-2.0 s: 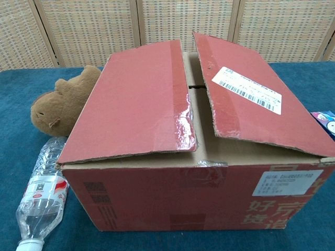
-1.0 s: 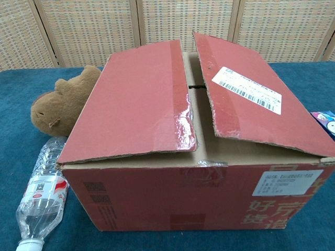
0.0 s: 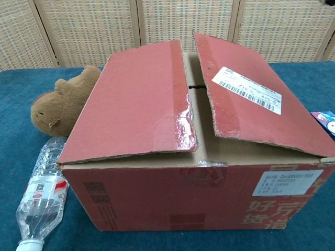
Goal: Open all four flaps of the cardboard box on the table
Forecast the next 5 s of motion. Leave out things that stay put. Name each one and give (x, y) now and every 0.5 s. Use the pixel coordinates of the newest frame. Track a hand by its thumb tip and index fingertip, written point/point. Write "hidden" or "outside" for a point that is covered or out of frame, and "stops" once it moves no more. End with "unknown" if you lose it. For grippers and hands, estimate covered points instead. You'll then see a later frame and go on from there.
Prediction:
right robot hand: outside (272, 0)/(216, 10) (241, 15)/(187, 45) (231, 35)/(184, 63) (230, 45)/(187, 72) (237, 37)/(194, 66) (257, 13)/(211, 44) (283, 0)/(232, 16) outside outside outside

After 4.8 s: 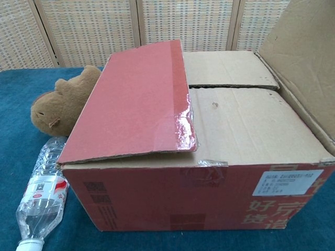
left robot hand: outside outside outside outside (95, 0)/(143, 29) (150, 8)/(187, 43) (169, 29)/(197, 65) (175, 41)/(199, 77) (162, 28)/(187, 66) (138, 0)/(165, 32) outside

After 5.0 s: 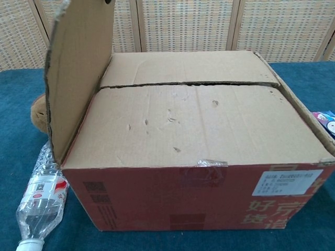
left robot hand: outside outside outside (50, 38)/(86, 0) (85, 60)/(121, 7) (107, 79)/(139, 25) (118, 89)/(147, 37) (122, 81)/(147, 27) (116, 44)/(140, 7) (118, 16)/(142, 0) (130, 13)/(154, 0)

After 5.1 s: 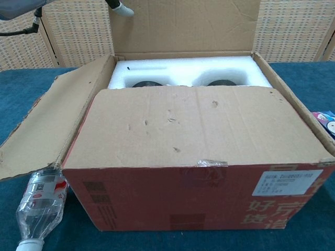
left robot hand: (133, 14)/(156, 0) (126, 8)/(151, 0) (105, 29)/(133, 0) (118, 38)/(127, 40) (136, 43)/(136, 71) (146, 56)/(143, 86) (156, 69)/(149, 95) (154, 25)/(154, 72) (149, 1)/(161, 43) outside outside

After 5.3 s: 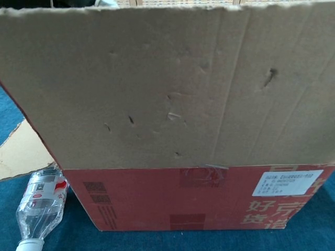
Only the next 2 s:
left robot hand: outside (60, 0)/(119, 110) (34, 23)/(103, 58) (29, 68)/(69, 33) outside

